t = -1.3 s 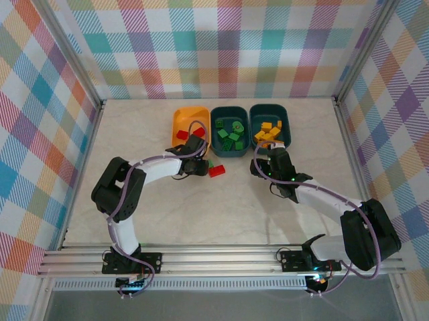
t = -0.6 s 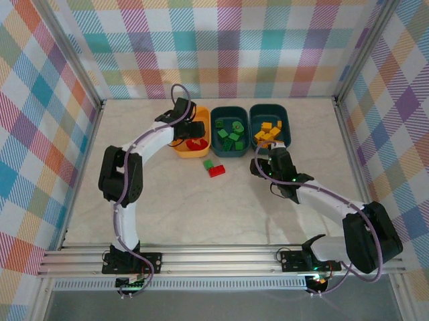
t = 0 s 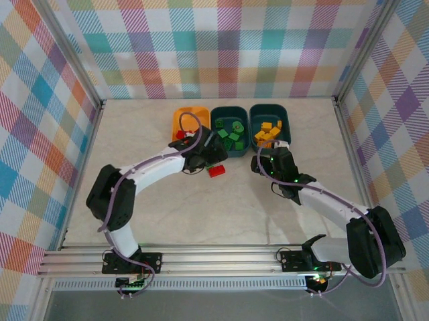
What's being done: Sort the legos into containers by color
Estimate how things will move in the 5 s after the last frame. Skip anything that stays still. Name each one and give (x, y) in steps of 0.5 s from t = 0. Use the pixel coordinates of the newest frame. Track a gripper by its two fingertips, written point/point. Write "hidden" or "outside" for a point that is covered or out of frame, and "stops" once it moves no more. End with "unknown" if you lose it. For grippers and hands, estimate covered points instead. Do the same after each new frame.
red rectangular lego brick: (217, 171) (217, 171) hidden hidden (190, 140) (188, 141) (184, 141) stops
robot's left gripper: (198, 163)/(220, 154) (205, 173)/(223, 164) (209, 173)/(223, 169) (212, 174)/(225, 172) (194, 144)/(207, 140) (179, 132)/(196, 127) (153, 148)/(175, 137) (146, 191)/(165, 177) (147, 190)/(166, 176) (149, 183)/(168, 169) (149, 181)/(170, 168)
robot's right gripper: (256, 159)/(273, 162) (257, 161)/(275, 165) (257, 161)/(274, 165) (256, 162)/(273, 165) (256, 162)/(272, 166) (238, 167)/(254, 166) (204, 166)/(218, 161) (201, 168)/(213, 163) (202, 168)/(207, 165) (225, 126)/(231, 125) (228, 127)/(242, 125)

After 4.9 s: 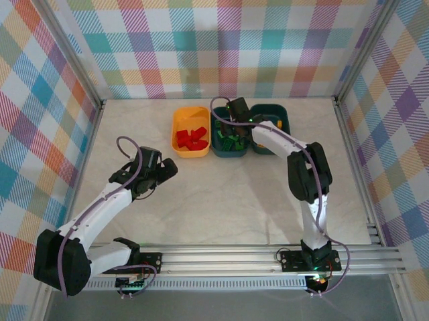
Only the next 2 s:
robot's left gripper: (150, 181)/(170, 168) (144, 161)/(164, 149) (146, 157)/(170, 154) (129, 169)/(153, 166) (130, 161)/(152, 157)
robot's right gripper: (226, 127)/(239, 125) (226, 140)/(250, 132) (249, 144)/(274, 137) (266, 153)/(290, 145) (276, 151)/(300, 146)

